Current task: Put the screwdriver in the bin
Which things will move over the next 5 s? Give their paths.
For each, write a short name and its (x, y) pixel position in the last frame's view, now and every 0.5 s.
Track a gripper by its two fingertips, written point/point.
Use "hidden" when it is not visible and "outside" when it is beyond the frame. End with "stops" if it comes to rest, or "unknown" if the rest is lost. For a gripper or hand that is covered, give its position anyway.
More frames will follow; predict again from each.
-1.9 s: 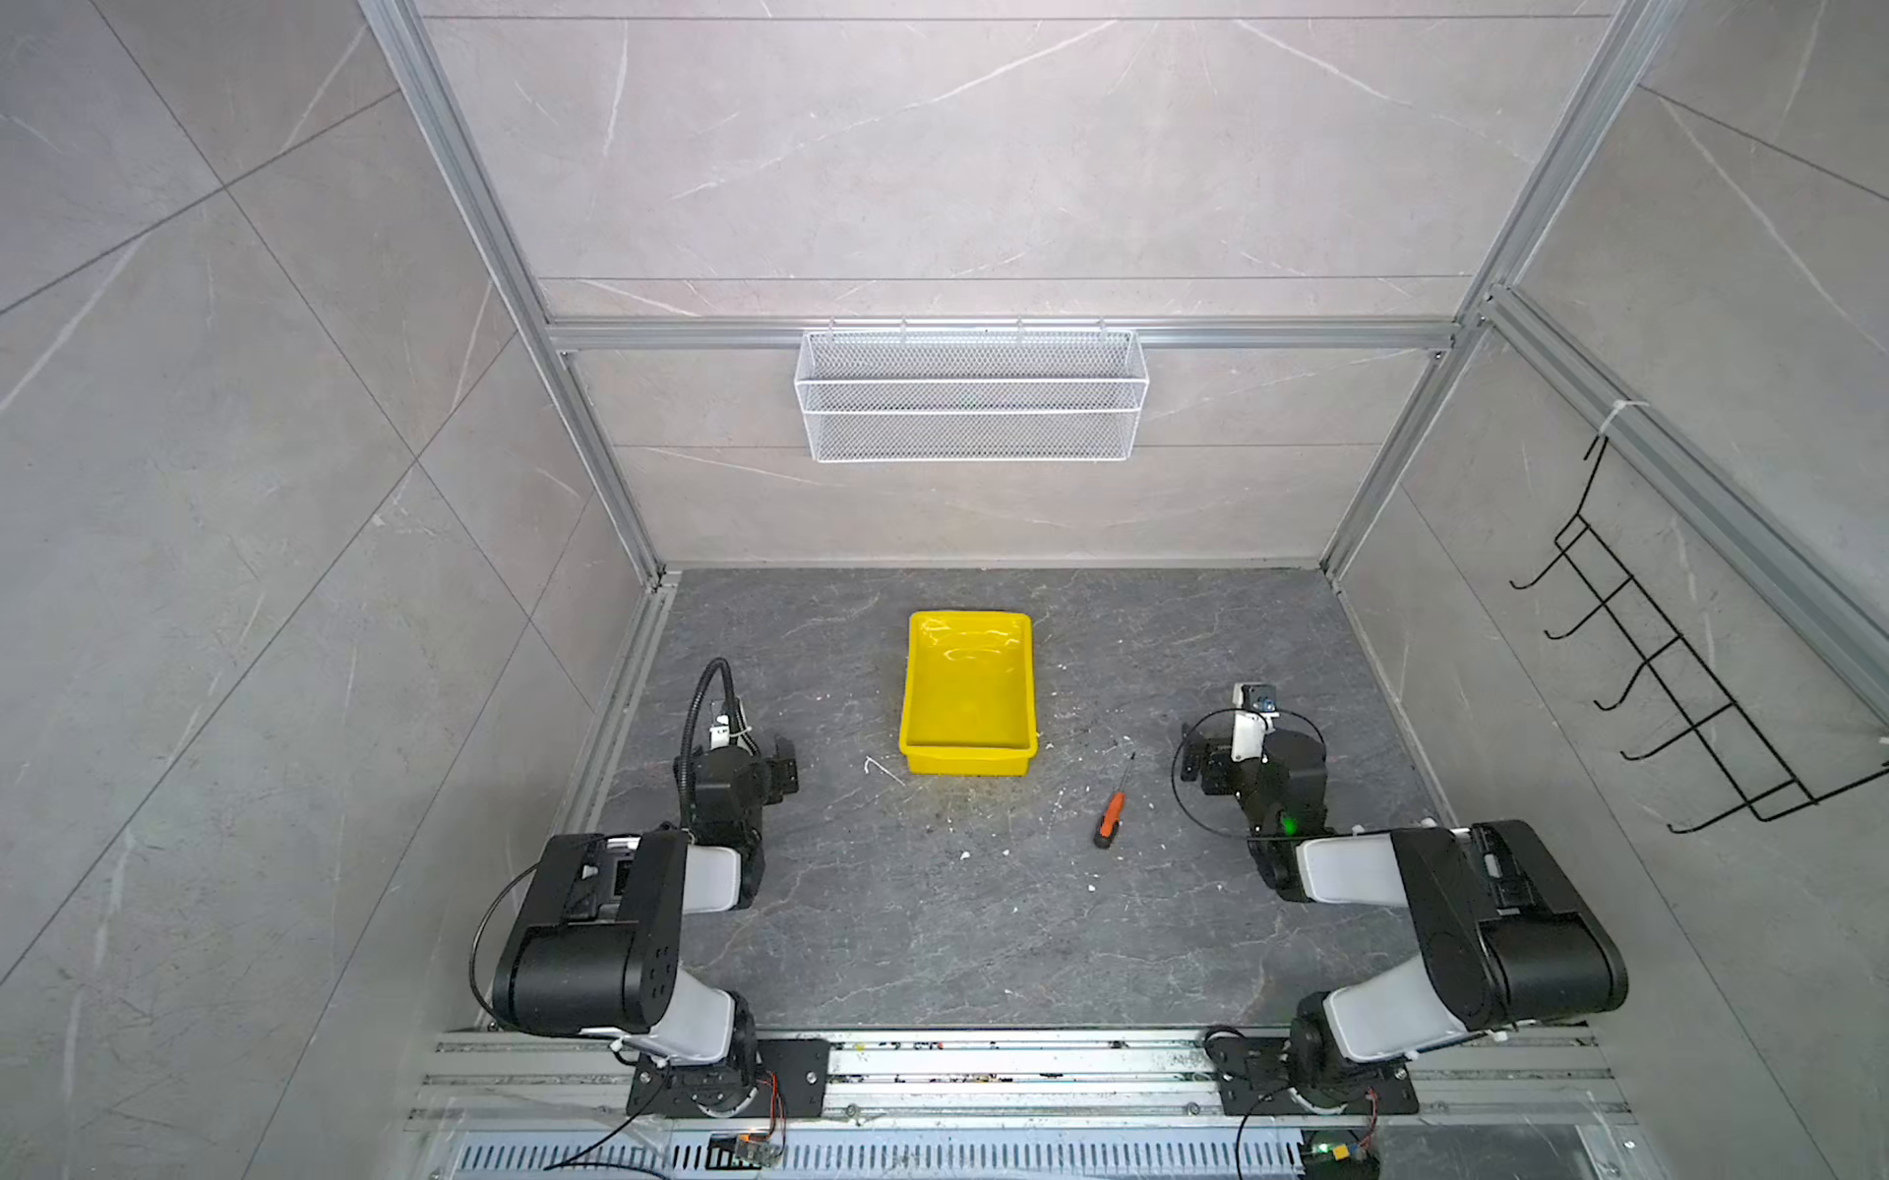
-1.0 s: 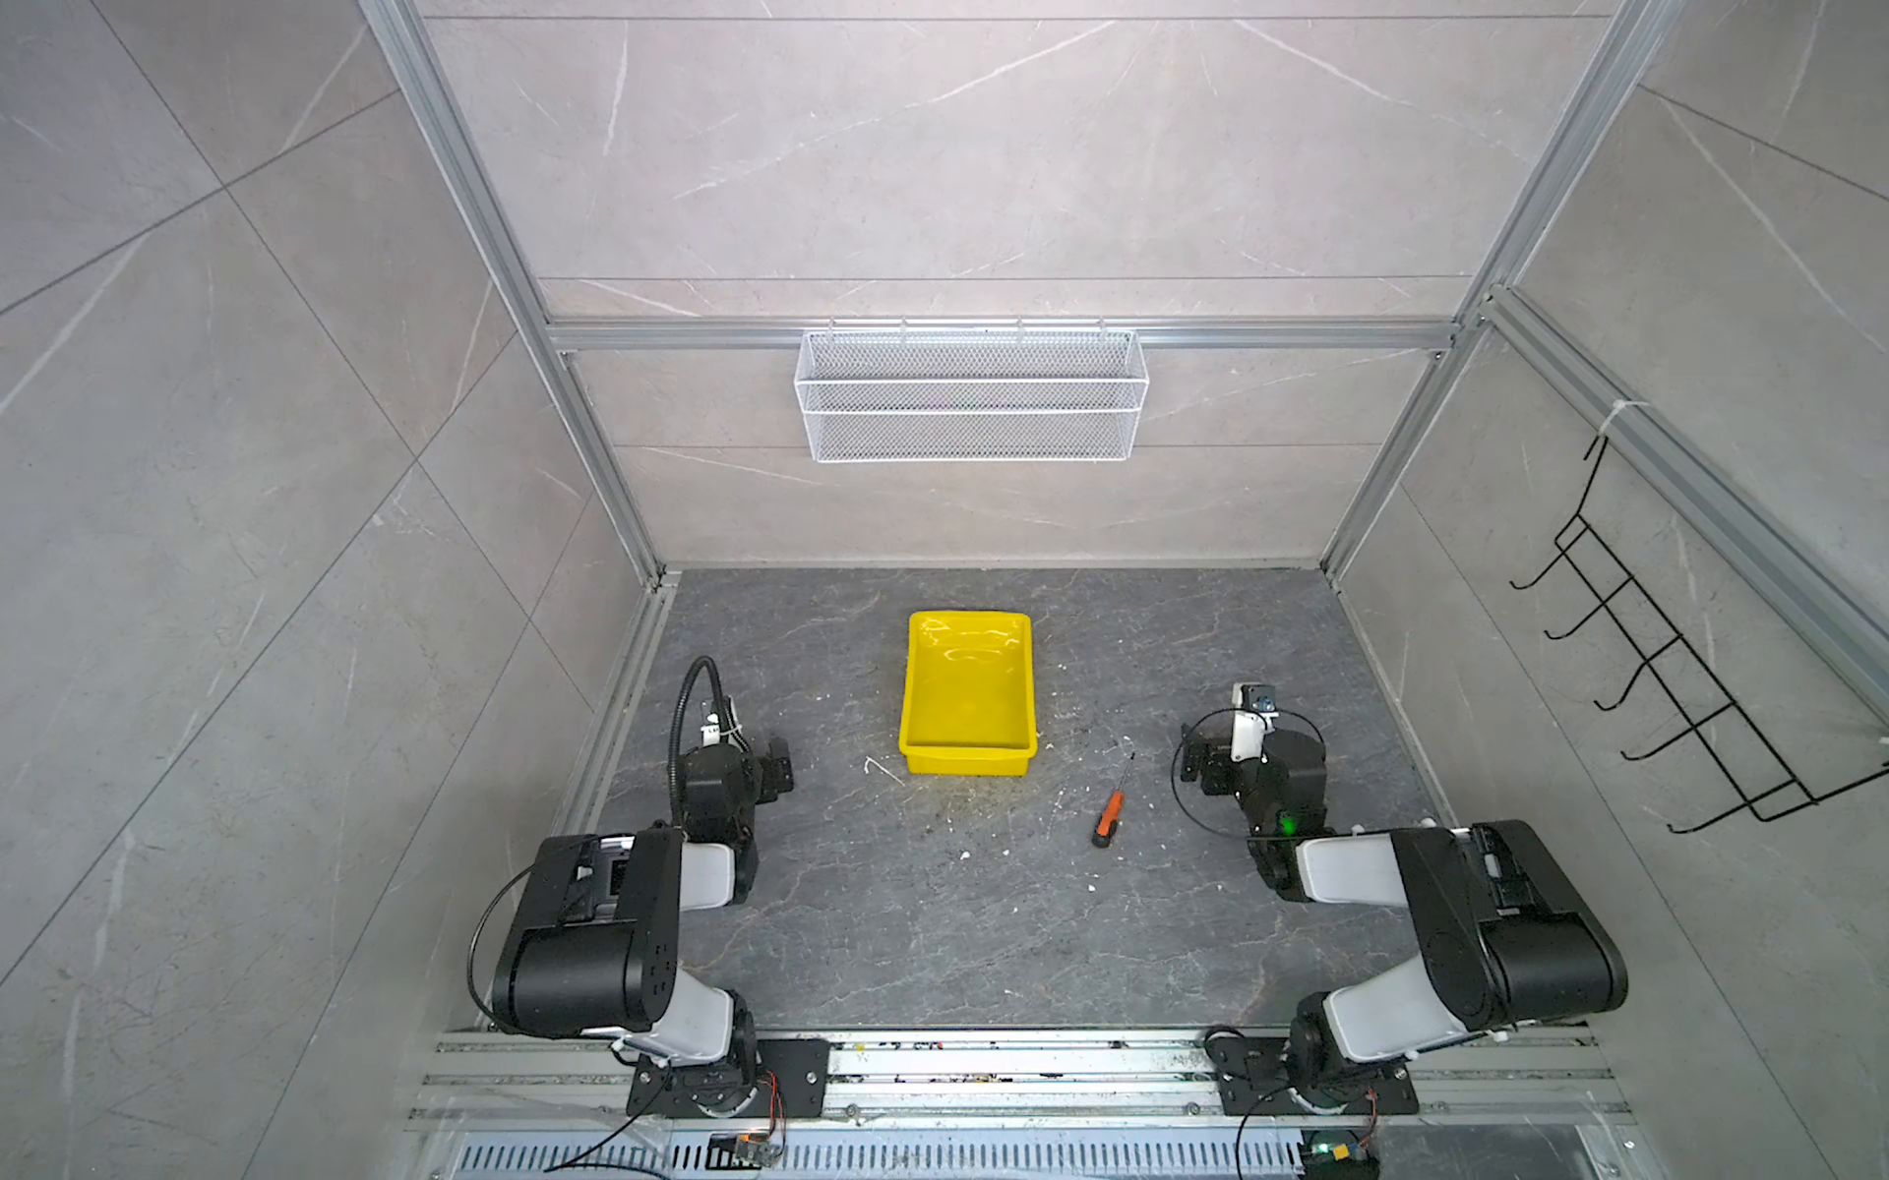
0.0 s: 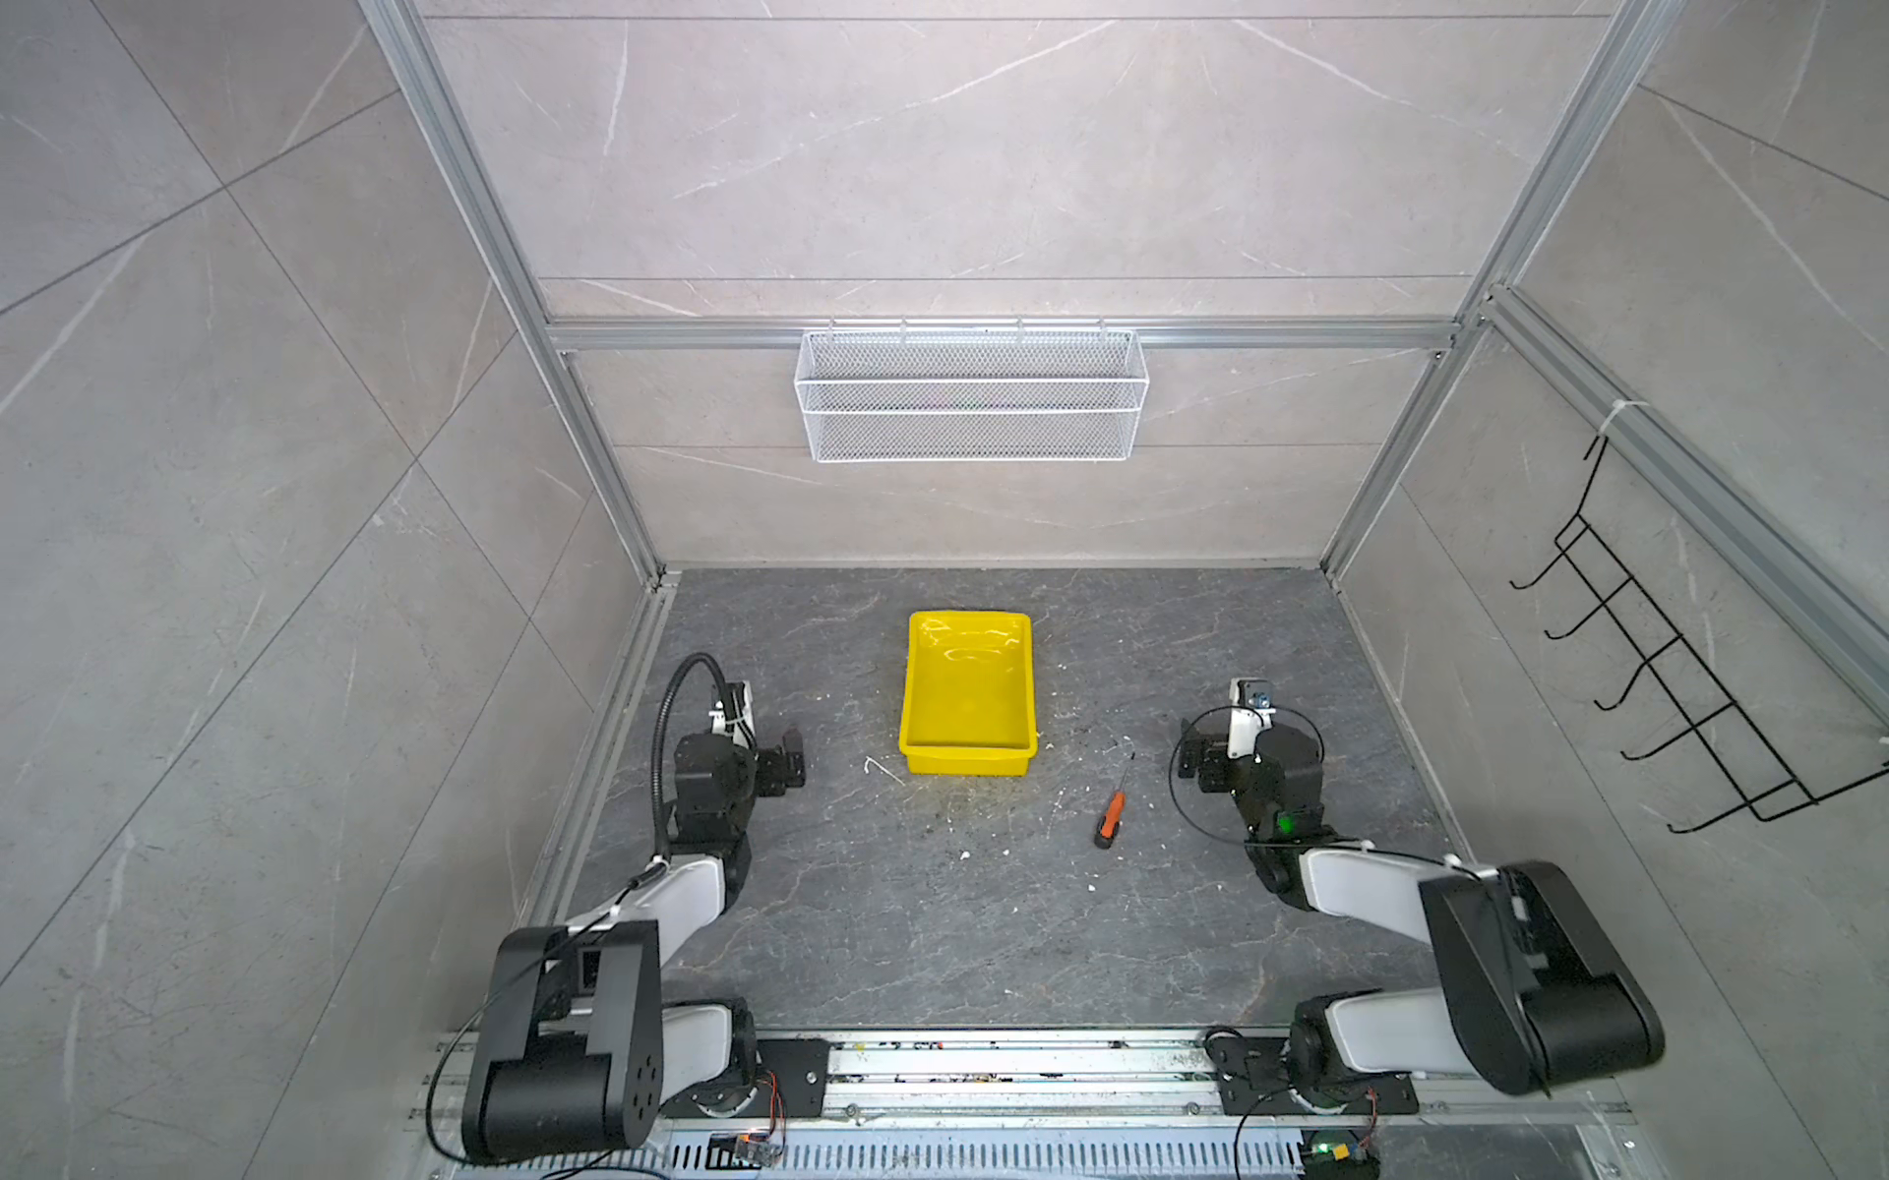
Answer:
left gripper: (717, 755)/(785, 755) (730, 753)/(778, 775) (744, 773)/(779, 810) (763, 800)/(797, 840) (780, 789)/(812, 834) (784, 784)/(816, 830) (786, 782)/(818, 829) (788, 782)/(820, 829) (823, 756)/(858, 801) (837, 742)/(875, 786) (838, 736)/(877, 781)
right gripper: (1201, 749)/(1269, 749) (1209, 751)/(1254, 731) (1214, 761)/(1246, 728) (1216, 774)/(1244, 740) (1165, 781)/(1196, 752) (1115, 808)/(1153, 796) (1098, 814)/(1133, 818) (1095, 814)/(1128, 820) (1102, 826)/(1123, 830) (1113, 836)/(1131, 839) (1049, 757)/(1067, 760)

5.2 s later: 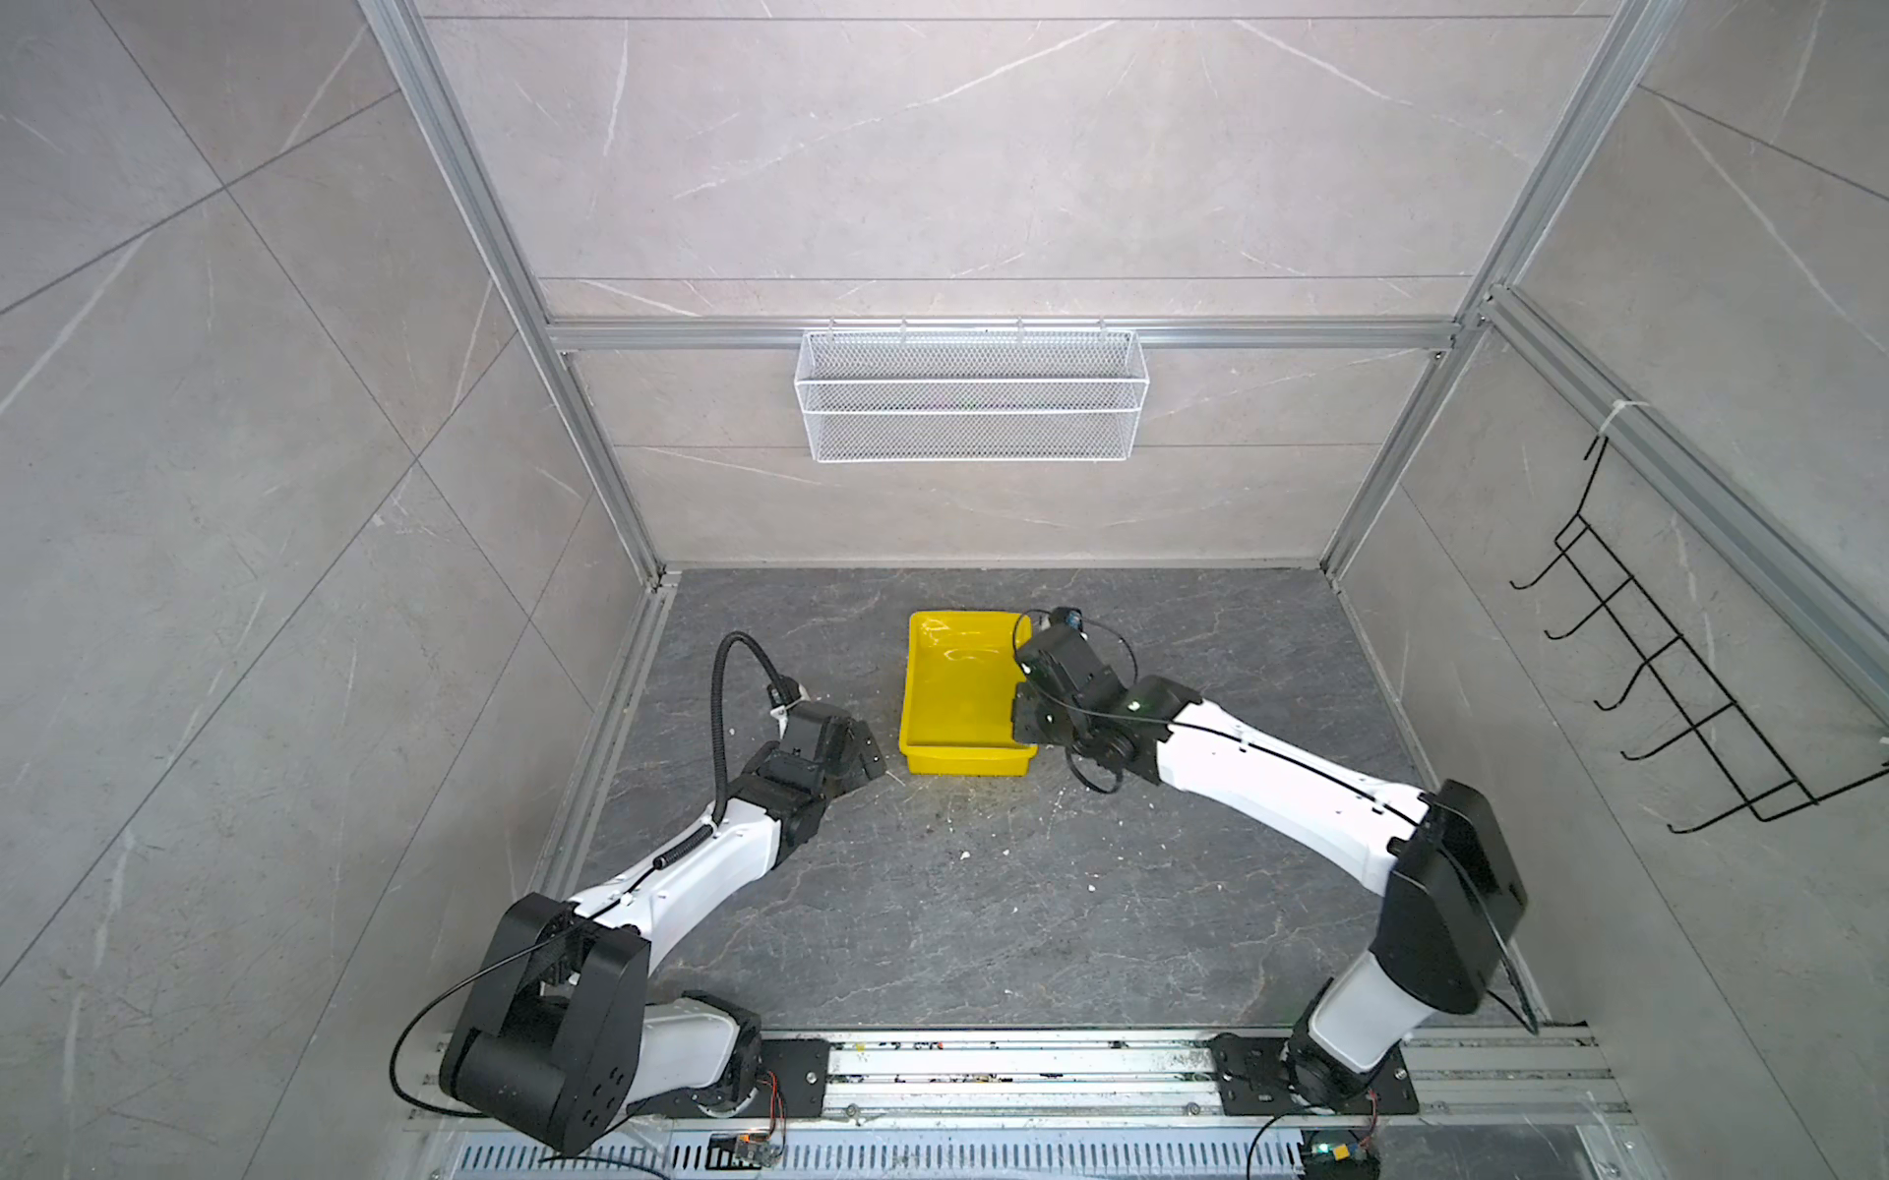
left gripper: (838, 735)/(877, 779) (835, 732)/(874, 776) (835, 732)/(874, 776) (835, 732)/(873, 776) (832, 732)/(871, 776) (832, 732)/(871, 777) (832, 734)/(871, 779) (834, 735)/(872, 779) (832, 735)/(873, 776) (818, 735)/(871, 765) (742, 754)/(810, 764)
right gripper: (1021, 723)/(1039, 726) (950, 692)/(968, 695) (926, 711)/(944, 714) (925, 710)/(945, 713) (953, 707)/(991, 702) (1103, 730)/(1134, 703) (1198, 770)/(1261, 760) (1195, 758)/(1262, 754) stops

